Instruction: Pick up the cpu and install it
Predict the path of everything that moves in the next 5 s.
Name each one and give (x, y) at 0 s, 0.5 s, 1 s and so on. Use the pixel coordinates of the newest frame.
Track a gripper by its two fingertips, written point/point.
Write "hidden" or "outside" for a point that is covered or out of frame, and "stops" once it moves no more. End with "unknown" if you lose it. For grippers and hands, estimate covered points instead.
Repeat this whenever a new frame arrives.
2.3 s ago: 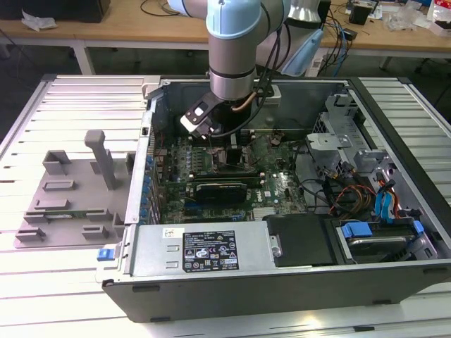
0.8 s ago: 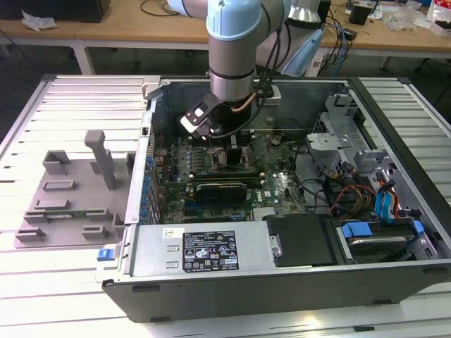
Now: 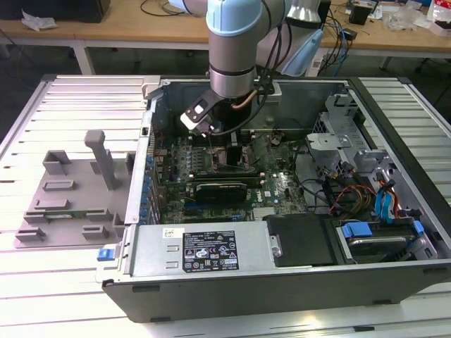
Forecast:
gripper: (232, 165)/(230, 148) (232, 164)/(230, 147) (232, 162)/(230, 150) (231, 156)/(231, 156) (231, 156)/(231, 156) (231, 158)/(231, 158) (231, 158)/(231, 158) (231, 156)/(231, 156) (232, 147)/(232, 146) stops

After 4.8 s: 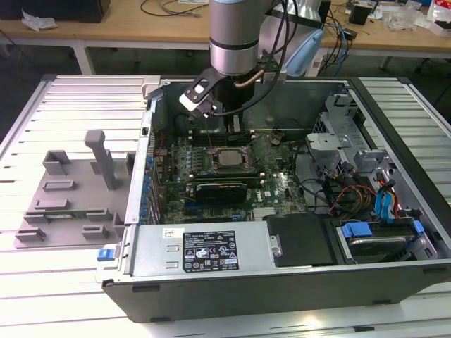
gripper: (232, 145)/(232, 145) (232, 145)/(232, 145) (232, 144)/(232, 144) (232, 144)/(232, 144) (232, 142)/(232, 142) (233, 139)/(233, 138) (233, 135)/(233, 134) (243, 134)/(243, 134) (252, 134)/(252, 134) (261, 134)/(261, 134) (269, 134)/(269, 133)

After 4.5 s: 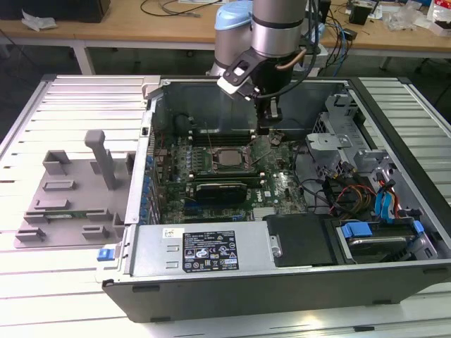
gripper: (261, 134)/(261, 134) (269, 134)/(269, 133) (277, 133)/(277, 133) (277, 134)/(277, 133) (277, 134)/(277, 133) (277, 134)/(277, 134) (277, 134)/(277, 134) (277, 135)/(276, 135) (277, 137)/(277, 137) (281, 137)/(281, 137) (283, 139)/(282, 138)

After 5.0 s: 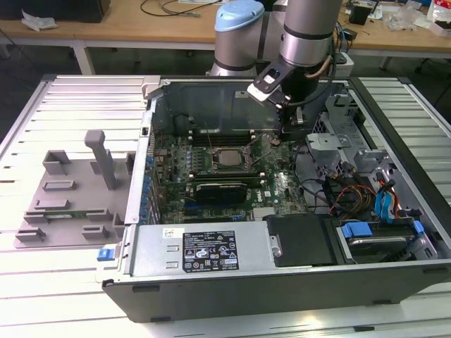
metal CPU socket retention frame: (259, 149) (259, 149) (259, 149) (259, 149) (259, 149) (253, 149) (248, 148) (245, 148) (236, 154) (230, 158) (230, 158)
gripper: (283, 139)/(282, 138) (281, 143)/(281, 142) (280, 143)/(280, 143) (278, 143)/(278, 143) (277, 143)/(277, 143) (272, 143)/(271, 143) (265, 143)/(265, 143) (254, 143)/(254, 143) (246, 143)/(245, 143) (241, 144)/(241, 144) (237, 144)/(237, 144)

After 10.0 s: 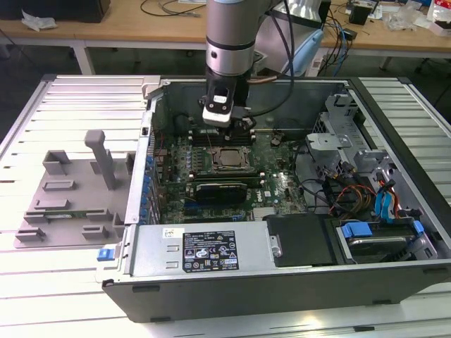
gripper: (225, 145)/(224, 145) (225, 145)/(224, 145) (224, 145)/(224, 145) (224, 145)/(224, 145) (224, 145)/(224, 145) (224, 146)/(224, 146) (224, 146)/(224, 146) (225, 147)/(225, 147) (224, 152)/(224, 152) (220, 156)/(220, 156) (219, 159)/(219, 159)

